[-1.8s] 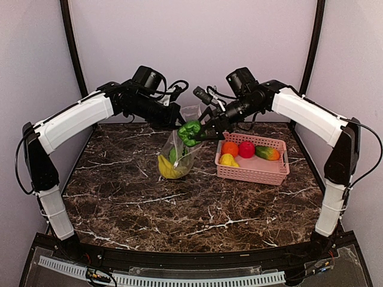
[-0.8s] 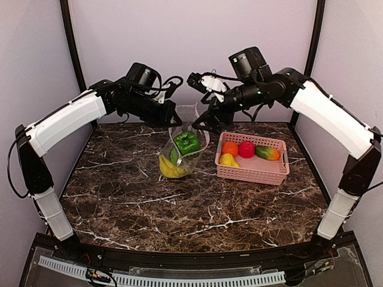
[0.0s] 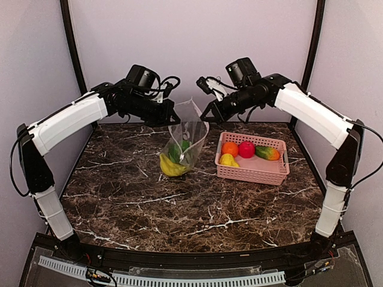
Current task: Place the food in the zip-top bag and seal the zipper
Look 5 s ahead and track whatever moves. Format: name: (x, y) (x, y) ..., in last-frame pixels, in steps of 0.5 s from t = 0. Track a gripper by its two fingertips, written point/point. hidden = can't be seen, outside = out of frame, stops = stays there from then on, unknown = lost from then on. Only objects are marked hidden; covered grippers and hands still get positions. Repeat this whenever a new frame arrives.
clear zip-top bag: (186, 139) (188, 127) (168, 138) (172, 142) (173, 144) (174, 145) stops
green bell pepper: (177, 152) (191, 148) (154, 159) (166, 164) (169, 164) stops
yellow banana: (171, 168) (194, 164) (153, 171) (164, 174) stops
small green striped melon: (183, 149) (193, 141) (155, 151) (167, 156) (169, 155) stops
yellow lemon: (228, 161) (228, 161) (228, 161) (228, 161) (228, 161) (228, 161) (229, 161) (231, 159) (231, 143) (210, 114) (188, 108)
robot's left gripper: (179, 122)/(179, 122) (171, 111)/(172, 111) (167, 116)/(167, 116) (168, 121)/(168, 121) (168, 131)/(169, 131) (167, 128)/(168, 128) (167, 130)/(168, 130) stops
robot's right gripper: (202, 118)/(202, 118) (197, 106)/(198, 105) (203, 101)/(210, 95) (227, 143)/(233, 137) (225, 160)/(234, 154) (223, 162)/(233, 156) (223, 166)/(234, 159) (228, 164)/(237, 158) (231, 149)/(238, 142) (215, 115)/(219, 108) (189, 116)/(189, 108)

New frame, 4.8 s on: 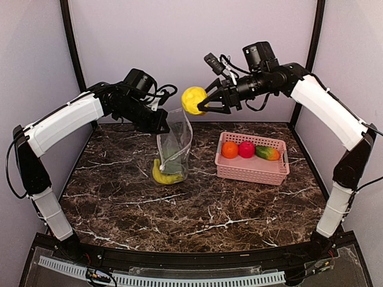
clear zip-top bag: (173, 148) (173, 148) (172, 148) (174, 147) (176, 146) (178, 144) (186, 132) (182, 132) (182, 138) (184, 140) (184, 140)
green bell pepper: (171, 164) (171, 164) (171, 164) (170, 165) (168, 164) (172, 162) (193, 148) (187, 152) (185, 160) stops
yellow banana: (165, 176) (165, 176) (165, 176) (164, 176) (164, 176) (168, 174) (195, 164) (188, 169) (183, 176) stops
small green striped melon: (171, 154) (171, 154) (170, 154) (169, 155) (168, 155) (171, 153) (192, 141) (186, 146) (185, 152) stops
yellow lemon: (194, 100) (180, 116) (176, 122) (177, 149) (184, 156) (186, 156) (190, 152) (181, 157) (180, 165) stops
robot's left gripper: (169, 131)/(169, 131) (169, 131)/(169, 131) (167, 131)/(168, 131) (167, 131)/(168, 131) (168, 131)/(168, 131) (168, 131)/(169, 131) (170, 121)/(170, 121) (169, 120)/(170, 120) (174, 126)/(174, 126) (177, 126)/(177, 126) (177, 127)/(178, 127)
robot's right gripper: (199, 108)/(199, 99) (185, 123)/(184, 115) (181, 129)/(180, 121) (179, 135)/(179, 124) (186, 126)/(193, 117) (191, 122)/(191, 121) (188, 103)/(189, 103) (185, 105)/(185, 105) (199, 112)/(206, 107) (229, 123)/(238, 116) (230, 143)/(239, 134)

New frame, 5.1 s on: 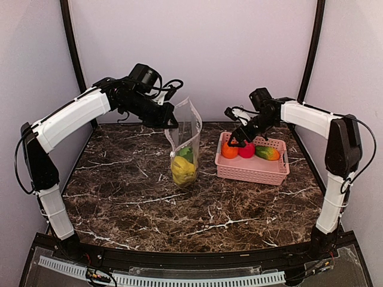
orange fruit: (230, 149) (230, 149) (230, 149) (231, 143) (233, 131) (225, 108) (200, 107) (189, 129) (190, 156) (191, 164) (191, 164)
robot's right gripper: (229, 145)/(238, 136) (226, 149)/(237, 139) (225, 153)/(236, 143) (227, 152)/(236, 144) (232, 139)/(240, 132) (227, 107)/(232, 102) (197, 106)/(198, 98) (188, 121)/(192, 111) (188, 129)/(195, 114) (192, 120)/(200, 103) (199, 123)/(205, 116)

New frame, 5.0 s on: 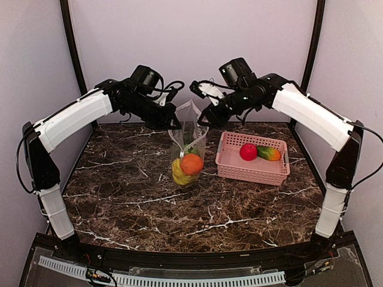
clear zip-top bag: (188, 142) (186, 140) (182, 141) (178, 144) (174, 146) (172, 147) (168, 146) (166, 149) (166, 150) (168, 150) (172, 155)
green bell pepper: (188, 161) (183, 158) (179, 157) (176, 159) (172, 160) (170, 159) (166, 157) (162, 158) (162, 159) (165, 159) (168, 165)
yellow banana: (183, 178) (180, 175) (172, 173) (167, 173) (163, 174) (162, 174) (163, 174) (158, 180) (157, 182) (160, 180) (161, 184)
small green striped melon: (191, 154) (187, 150) (185, 147) (181, 148) (178, 149) (175, 148) (171, 146) (168, 146) (167, 147) (171, 150) (174, 157)
yellow lemon: (181, 168) (179, 165) (174, 164) (170, 164) (167, 165) (165, 164) (163, 163) (157, 168) (156, 170) (160, 168) (161, 174)
orange fruit: (191, 164) (190, 161) (185, 161) (182, 164) (178, 166) (177, 165) (177, 163) (174, 166) (175, 168) (178, 168) (177, 174)
robot's left gripper: (180, 128)/(181, 128) (176, 123)/(177, 123) (174, 119)/(175, 119) (170, 133)/(170, 133) (170, 129)/(171, 129) (172, 130)/(172, 130) (162, 126)/(163, 126) (157, 121)/(158, 121) (160, 125)/(160, 125) (163, 125)/(163, 125) (162, 123)/(164, 123)
robot's right gripper: (199, 123)/(205, 116) (196, 97)/(197, 97) (198, 103)/(200, 101) (222, 108)/(232, 99) (233, 121)/(247, 107) (249, 140)/(263, 128) (246, 146)/(259, 136) (245, 147)/(257, 137) (244, 146)/(257, 137) (244, 153)/(257, 144) (244, 153)/(254, 147)

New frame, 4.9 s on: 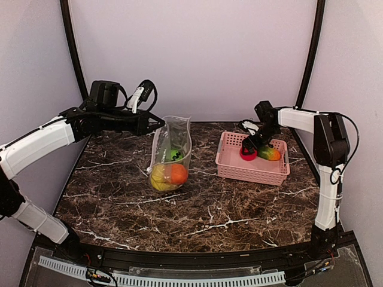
clear zip-top bag: (171, 154) (174, 156) (202, 185) (202, 185) (202, 185) (203, 185) (202, 185) (198, 180) (183, 161) (181, 160) (180, 160)
green bell pepper: (168, 164) (170, 165) (181, 171) hidden (180, 172) (180, 172) (180, 172) (178, 172) hidden hidden (177, 165)
yellow banana: (161, 184) (161, 185) (169, 183) (169, 183) (169, 183) (169, 183) (168, 183) (167, 182) (166, 183) (162, 184) (161, 184)
small green striped melon: (174, 157) (175, 158) (184, 160) (184, 160) (185, 161) (186, 161) (185, 161) (184, 161) hidden hidden (181, 159)
yellow lemon: (160, 173) (162, 174) (184, 185) hidden hidden (188, 186) (188, 186) hidden (173, 175) (169, 176) (167, 176)
orange fruit: (177, 174) (179, 176) (201, 196) (204, 198) hidden (208, 196) (208, 196) hidden hidden (189, 159) (189, 163)
red apple: (248, 152) (248, 144) (239, 138) (256, 136) (270, 137) (275, 138) (274, 137) (271, 132) (252, 113) (216, 119) (197, 142)
robot's left gripper: (162, 123)/(164, 123) (162, 122)/(164, 123) (170, 137)/(178, 143) (200, 176)/(209, 187) (237, 191)/(246, 202) (236, 204)/(241, 214) (230, 207)/(231, 209) (221, 184)/(221, 184) (193, 149)/(193, 150) (177, 144)/(177, 144) (172, 142)/(173, 142)
robot's right gripper: (243, 153)/(255, 146) (245, 149)/(254, 144) (237, 140)/(244, 132) (249, 141)/(255, 134) (273, 141)/(282, 135) (272, 138)/(282, 133) (272, 138)/(281, 133) (272, 129)/(281, 124) (252, 113)/(256, 104) (217, 124)/(217, 114) (198, 146)/(199, 135)

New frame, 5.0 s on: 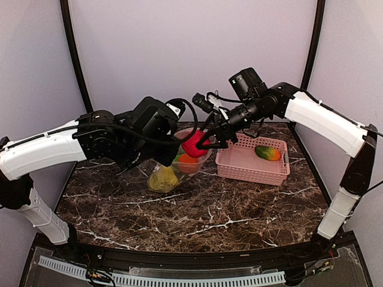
clear zip-top bag: (180, 160) (179, 160) (178, 159) (179, 159) (181, 161) (182, 164) (182, 166) stops
red apple: (195, 144) (188, 157) (181, 171) (180, 175) (181, 177) (183, 179) (183, 180) stops
green-orange mango: (267, 153) (267, 153) (267, 153) (267, 153) (267, 153) (267, 153) (267, 153) (266, 156) (263, 163) (263, 163) (267, 164)
robot's left gripper: (172, 141)/(173, 142) (171, 143)/(172, 144) (166, 143)/(167, 143) (167, 143)/(168, 143) (170, 145)/(170, 145) (171, 148)/(172, 149) (170, 150)/(170, 151) (169, 152)/(170, 152) stops
robot's right gripper: (197, 147)/(198, 136) (189, 146)/(194, 133) (190, 140)/(196, 123) (232, 119)/(240, 106) (252, 136)/(259, 127) (258, 154)/(264, 143) (261, 155)/(267, 145) (259, 161)/(265, 152) (252, 161)/(259, 152) (256, 160)/(259, 150) (260, 167)/(261, 158)

